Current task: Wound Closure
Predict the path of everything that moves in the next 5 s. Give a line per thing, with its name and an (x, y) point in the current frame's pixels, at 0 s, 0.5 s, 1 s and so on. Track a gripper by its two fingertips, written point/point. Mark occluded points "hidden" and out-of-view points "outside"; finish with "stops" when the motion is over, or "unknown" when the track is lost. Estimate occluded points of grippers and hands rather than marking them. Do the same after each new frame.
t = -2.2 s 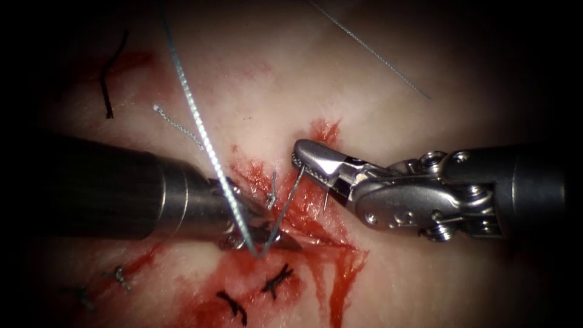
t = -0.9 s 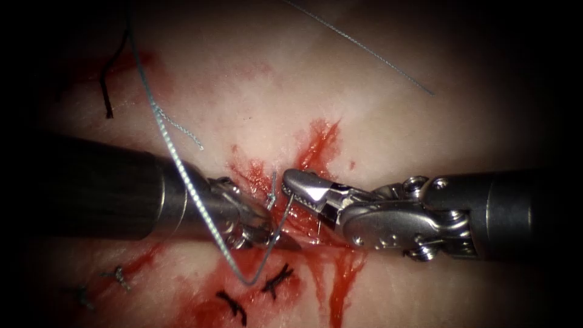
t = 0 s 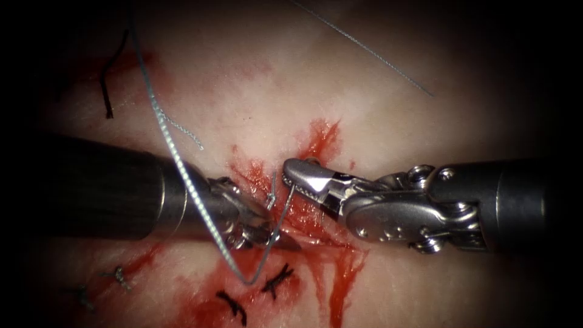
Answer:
curved suture needle: (308, 185) (307, 187) (306, 194) (306, 201) (307, 202) (320, 189) (323, 188) (337, 171) (337, 175) (338, 186) (332, 195)
blue-grey suture thread: (219, 132) (214, 137) (209, 147) (205, 155) (210, 149) (233, 114) (274, 93) (348, 59) (379, 46) (387, 50) (381, 59)
left gripper: (291, 235)/(302, 250) (291, 235)/(302, 250) (291, 235)/(302, 250) (291, 235)/(302, 250) (291, 235)/(302, 250) (291, 235)/(301, 250) (291, 235)/(301, 250) (291, 235)/(301, 250) (291, 236)/(300, 251) (307, 236)/(307, 245) (319, 178)/(296, 241)
right gripper: (284, 165)/(283, 177) (281, 170)/(281, 181) (278, 183)/(278, 192) (275, 194)/(275, 203) (278, 191)/(277, 201) (301, 160)/(298, 172) (312, 149)/(307, 163) (336, 131)/(330, 145) (338, 140)/(331, 153) (345, 143)/(338, 153) (336, 155)/(331, 164)

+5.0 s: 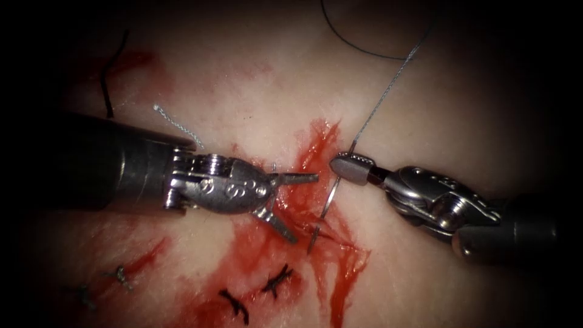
curved suture needle: (332, 195) (335, 193) (335, 193) (317, 185) (269, 108) (189, 23) hidden hidden hidden (217, 35) (254, 68)
blue-grey suture thread: (381, 59) (382, 63) (374, 68) (343, 79) (343, 101) (303, 165) (281, 193) (289, 211) (321, 211) (395, 202) (420, 198)
left gripper: (319, 178)/(296, 241) (327, 200)/(313, 239) (334, 215)/(328, 232) (325, 178)/(325, 186) (291, 77)/(291, 90) outside outside outside outside (209, 8)/(206, 19) (246, 68)/(242, 85)
right gripper: (336, 155)/(331, 164) (340, 156)/(329, 171) (345, 154)/(329, 179) (338, 152)/(323, 190) (273, 204)/(272, 212) (286, 288)/(289, 295) (332, 327)/(337, 327) outside outside (391, 125)/(376, 177) outside

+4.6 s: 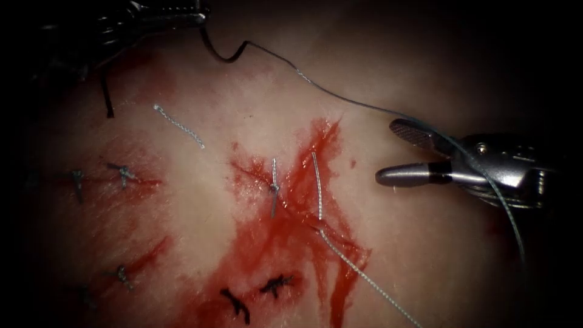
curved suture needle: (217, 35) (264, 76) (315, 111) (343, 120) (357, 129) (365, 143) (374, 154) (370, 161) (367, 144) (366, 146) (355, 157)
blue-grey suture thread: (410, 200) (423, 197) (428, 199) (428, 200) (432, 199) (436, 199) (435, 207) (435, 215) (443, 217) (446, 208) (446, 202)
left gripper: (209, 8)/(206, 19) (255, 82)/(251, 101) (308, 139)/(304, 160) (337, 155)/(332, 175) (351, 166)/(346, 185) (358, 180)/(354, 198) (320, 107)/(325, 181) (273, 84)/(282, 174) (307, 228)/(304, 235) (323, 230)/(318, 239) (310, 221)/(304, 229)
right gripper: (391, 125)/(376, 177) outside (412, 81)/(407, 93) (378, 106)/(374, 120) (353, 108)/(353, 120) (345, 104)/(346, 112) (363, 99)/(362, 108) (382, 100)/(375, 114) (382, 91)/(371, 105) (382, 87)/(373, 104) (368, 97)/(360, 115)

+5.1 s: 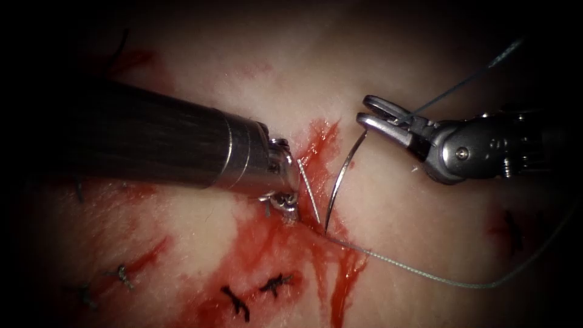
curved suture needle: (353, 159) (348, 162) (343, 165) (338, 170) (337, 173) (337, 175) (335, 177) (338, 175) (340, 173) (341, 170) (343, 161)
blue-grey suture thread: (446, 200) (444, 194) (442, 188) (440, 184) (440, 183) (441, 186) (441, 189) (442, 189) (442, 191) (442, 190) (442, 178)
right gripper: (365, 98)/(357, 117) (355, 103)/(348, 121) (345, 108)/(339, 125) (337, 116)/(332, 133) (336, 120)/(330, 138) (336, 121)/(331, 139) (335, 124)/(329, 141) (340, 122)/(334, 139) (344, 119)/(338, 135) (345, 115)/(339, 130) (348, 104)/(341, 119)

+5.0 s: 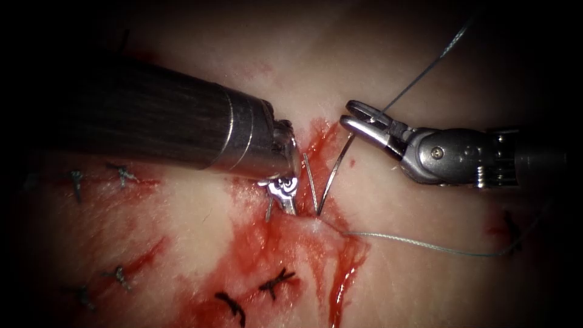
curved suture needle: (343, 161) (342, 171) (341, 173) (339, 182) (330, 213) (328, 225) (331, 220) (334, 218) (335, 218) (332, 214) (323, 204)
blue-grey suture thread: (442, 178) (442, 190) (440, 190) (437, 187) (430, 178) (426, 181) (427, 183) (429, 186) (430, 189) stops
left gripper: (303, 218)/(296, 224) (305, 220)/(298, 226) (308, 220)/(301, 225) (310, 219)/(303, 225) (309, 219)/(303, 228) (324, 180)/(315, 197) (312, 131)/(296, 159) (285, 166)/(255, 218) (311, 214)/(275, 284) (337, 200)/(309, 264) (336, 196)/(320, 233)
right gripper: (348, 104)/(341, 119) (348, 115)/(342, 130) (349, 115)/(343, 129) (343, 124)/(339, 138) (322, 170)/(320, 179) (319, 186)/(315, 193) (321, 187)/(318, 194) (322, 188)/(320, 194) (322, 190)/(320, 196) (326, 187)/(322, 197) (337, 179)/(328, 201)

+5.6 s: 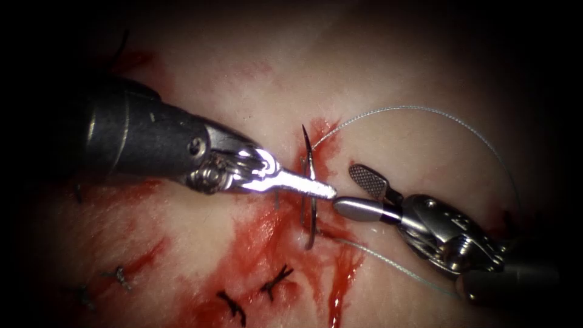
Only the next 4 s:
curved suture needle: (312, 191) (280, 128) (232, 50) hidden hidden hidden (213, 124) (213, 138) (214, 152)
blue-grey suture thread: (424, 191) (410, 214) (387, 196) (307, 212) (250, 224) (199, 240) (201, 243) (215, 225) (229, 206)
left gripper: (334, 190)/(333, 197) (289, 63)/(291, 84) (208, 0)/(210, 5) outside outside outside (231, 124)/(225, 138) (231, 140)/(224, 153) (231, 155)/(223, 169)
right gripper: (351, 169)/(334, 205) (355, 109)/(351, 119) (252, 253)/(252, 264) outside outside (356, 259)/(357, 263) (355, 165)/(352, 176) (334, 190)/(332, 201) (312, 215)/(311, 226)

